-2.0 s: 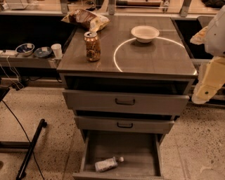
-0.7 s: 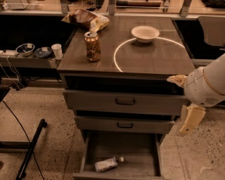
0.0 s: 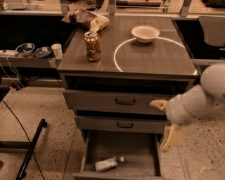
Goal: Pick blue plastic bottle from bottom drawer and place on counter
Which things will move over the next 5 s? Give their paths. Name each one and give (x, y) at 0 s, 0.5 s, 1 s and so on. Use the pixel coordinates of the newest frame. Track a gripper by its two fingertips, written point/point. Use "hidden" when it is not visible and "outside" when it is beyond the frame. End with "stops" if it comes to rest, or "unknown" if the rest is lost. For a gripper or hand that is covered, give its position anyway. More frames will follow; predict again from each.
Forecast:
robot gripper: (150, 104)/(163, 150) (142, 112)/(154, 158) (137, 120)/(147, 164) (133, 128)/(142, 169) (129, 136)/(137, 174) (125, 137)/(132, 173) (119, 143)/(123, 176) (116, 145)/(117, 175) (112, 147)/(112, 171) (110, 150)/(110, 168) (109, 152)/(110, 171)

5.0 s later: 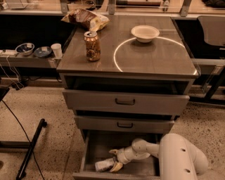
clear plastic bottle with blue-white label: (108, 164) (107, 164) (107, 162) (117, 156) (129, 153) (136, 148) (134, 140) (154, 116) (170, 101) (176, 92) (173, 84)
robot gripper: (109, 152)/(110, 171) (108, 155)/(110, 170) (109, 155)/(109, 167) (118, 150)/(118, 163) (131, 146)/(130, 161) (138, 140)/(138, 156) (136, 131)/(137, 148) (156, 107)/(159, 124) (173, 91)/(176, 110) (179, 81)/(182, 101) (176, 72)/(179, 92)

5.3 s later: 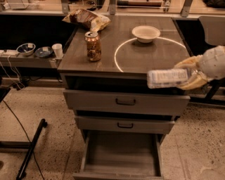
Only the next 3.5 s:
clear plastic bottle with blue-white label: (171, 78) (163, 66) (153, 57) (149, 56) (144, 55) (142, 54) (142, 55) (142, 56)
robot gripper: (174, 66)/(178, 87) (167, 55)/(169, 75) (159, 49)/(159, 65) (155, 49)/(152, 64) (150, 49)/(146, 62) (147, 49)/(141, 61) (147, 48)/(140, 63) (153, 43)/(141, 67)

